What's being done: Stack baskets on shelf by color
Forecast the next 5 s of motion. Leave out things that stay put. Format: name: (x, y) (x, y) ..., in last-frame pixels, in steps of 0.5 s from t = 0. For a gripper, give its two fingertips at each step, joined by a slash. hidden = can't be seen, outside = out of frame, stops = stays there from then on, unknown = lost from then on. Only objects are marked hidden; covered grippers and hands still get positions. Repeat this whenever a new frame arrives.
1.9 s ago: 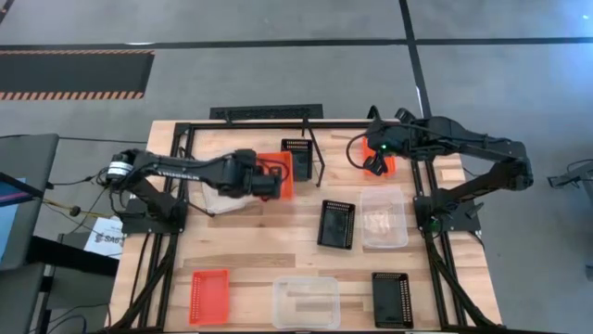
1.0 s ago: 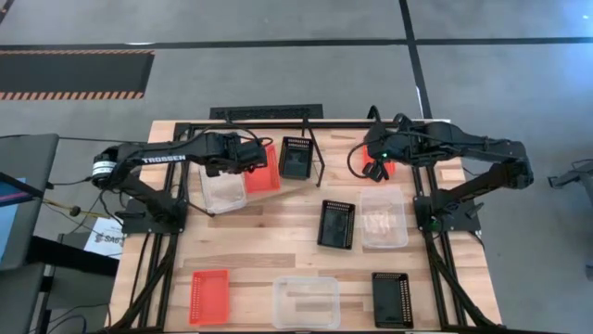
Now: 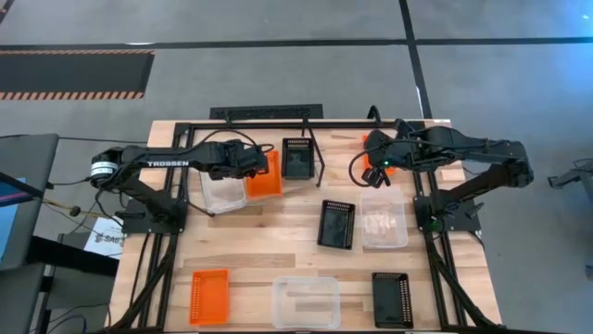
orange plastic basket: (263, 174) (263, 173) (262, 173) (263, 172) (266, 171) (269, 169) (276, 166) (280, 164) stops
clear plastic container: (222, 185) (222, 185) (222, 185) (223, 184) (226, 183) (229, 181) (236, 178) (240, 176) stops
black plastic basket: (297, 159) (298, 159) (298, 159) (299, 158) (302, 157) (304, 155) (311, 152) (315, 150) stops
wooden shelf with black frame: (258, 174) (258, 174) (258, 174) (258, 174) (261, 173) (264, 171) (272, 168) (275, 166) stops
robot's left gripper: (248, 168)/(249, 168) (249, 164)/(255, 165) (258, 143)/(264, 146) (240, 167)/(244, 170) (236, 172)/(238, 174) (236, 173)/(238, 174) (236, 173)/(238, 175) (235, 194)/(237, 196) (235, 221)/(235, 221) (221, 204)/(221, 204) (219, 195)/(219, 195)
robot's right gripper: (368, 151)/(368, 151) (368, 151)/(368, 151) (344, 153)/(344, 153) (304, 153)/(304, 153) (302, 143)/(302, 143) (314, 132)/(314, 132) (321, 127)/(321, 127) (330, 122)/(330, 122) (383, 109)/(383, 109) (399, 114)/(399, 114) (379, 119)/(380, 119)

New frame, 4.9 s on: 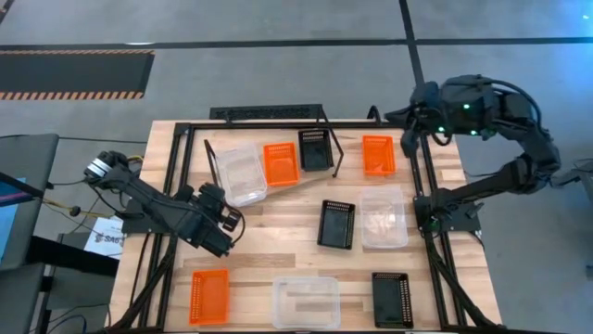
orange plastic basket: (281, 164) (280, 159) (280, 158) (280, 158) (280, 158) (284, 156) (290, 153) (292, 151) stops
clear plastic container: (241, 175) (240, 165) (240, 162) (240, 162) (240, 162) (244, 159) (250, 154) (253, 152) stops
black plastic basket: (316, 149) (316, 148) (316, 148) (316, 148) (316, 148) (320, 148) (326, 147) (329, 147) stops
wooden shelf with black frame: (275, 165) (274, 160) (274, 158) (274, 158) (274, 158) (279, 155) (285, 152) (288, 151) stops
robot's left gripper: (220, 197)/(220, 197) (208, 184)/(208, 184) (201, 163)/(201, 163) (190, 158)/(190, 158) (195, 152)/(195, 152) (215, 140)/(215, 140) (219, 130)/(219, 130) (230, 126)/(230, 126) (224, 115)/(224, 115) (207, 142)/(207, 142) (215, 153)/(215, 153)
robot's right gripper: (383, 118)/(383, 118) (375, 125)/(375, 125) (373, 126)/(373, 126) (372, 126)/(372, 125) (372, 126)/(372, 125) (372, 126)/(372, 126) (372, 126)/(372, 126) (372, 126)/(372, 126) (394, 127)/(394, 127) (387, 150)/(389, 148) (379, 178)/(379, 178)

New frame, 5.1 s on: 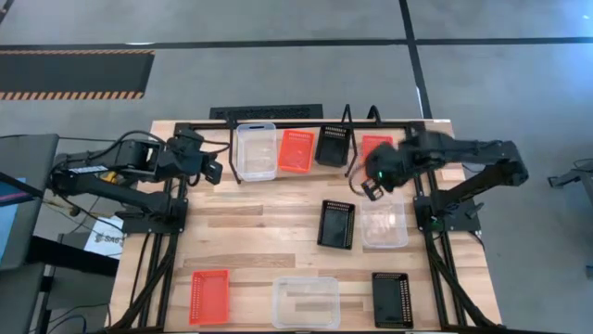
clear plastic container: (384, 217) (384, 217) (384, 217) (383, 217) (377, 215) (364, 203) (349, 198) (334, 193) (317, 188) (303, 182) (303, 185)
robot's left gripper: (216, 155)/(216, 155) (219, 154)/(219, 154) (222, 153)/(222, 153) (222, 153)/(222, 153) (228, 153)/(228, 153) (253, 130)/(253, 130) (296, 130)/(296, 130) (296, 145)/(296, 145) (275, 141)/(275, 141) (277, 151)/(280, 155) (277, 146)/(280, 152)
robot's right gripper: (380, 185)/(382, 184) (403, 226)/(412, 224) (400, 231)/(414, 229) (395, 235)/(406, 234) (399, 232)/(400, 232) (388, 205)/(388, 205) (369, 199)/(369, 199) (359, 193)/(359, 193) (329, 192)/(329, 192) (326, 179)/(326, 179) (327, 182)/(327, 182)

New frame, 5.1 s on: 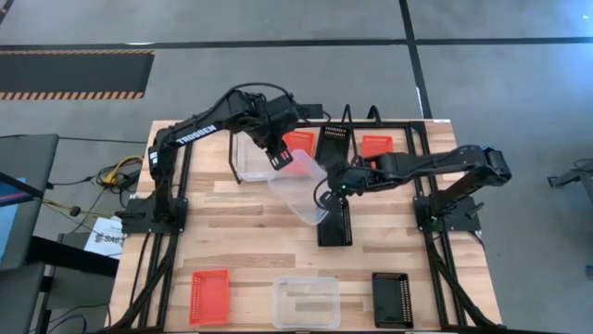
clear plastic container: (303, 186) (306, 183) (302, 183) (298, 183) (285, 174) (266, 160) (250, 148) (249, 144) (251, 143) stops
robot's left gripper: (276, 145)/(280, 151) (280, 153)/(283, 158) (281, 154)/(285, 159) (282, 158)/(282, 158) (284, 162)/(284, 162) (262, 130)/(262, 130) (254, 119)/(254, 119) (253, 115)/(253, 115) (257, 119)/(257, 119) stops
robot's right gripper: (327, 185)/(327, 185) (328, 182)/(328, 182) (322, 180)/(322, 180) (321, 185)/(322, 184) (309, 178)/(317, 166) (354, 182)/(361, 171) (355, 186)/(359, 180) (363, 183)/(363, 182) (362, 176)/(363, 175) (363, 164)/(363, 164) (360, 154)/(360, 154)

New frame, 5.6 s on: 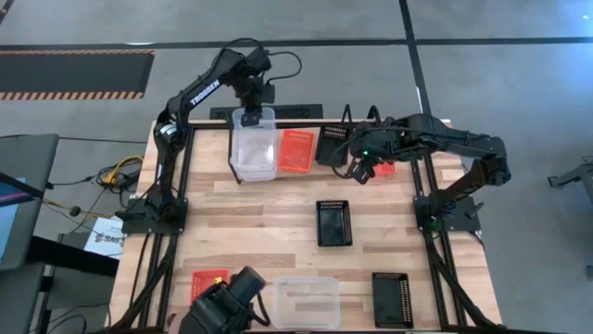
robot's left gripper: (260, 117)/(260, 117) (259, 117)/(259, 117) (260, 125)/(260, 125) (264, 124)/(264, 124) (263, 123)/(264, 125) (263, 117)/(264, 120) (275, 130)/(275, 131) (276, 184)/(276, 184) (260, 177)/(260, 177) (258, 171)/(258, 171) (245, 154)/(245, 154)

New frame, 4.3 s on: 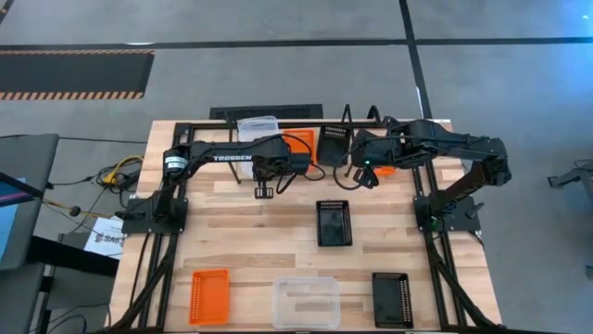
black plastic basket: (334, 224) (334, 224) (334, 224) (334, 224) (334, 224) (334, 224) (334, 224) (335, 223) (321, 221) (322, 193) (336, 148)
robot's left gripper: (258, 172)/(258, 172) (254, 164)/(254, 164) (237, 148)/(237, 148) (226, 152)/(226, 152) (216, 178)/(216, 178) (229, 191)/(229, 191) (231, 190)/(231, 190) (231, 190)/(231, 190) (232, 188)/(232, 188) stops
robot's right gripper: (364, 152)/(365, 151) (365, 151)/(365, 150) (365, 151)/(366, 151) (368, 191)/(369, 191) (357, 218)/(359, 217) (348, 219)/(354, 218) (342, 221)/(352, 220) (343, 215)/(349, 215) (336, 210)/(337, 210) (332, 162)/(332, 162) (348, 136)/(348, 136)

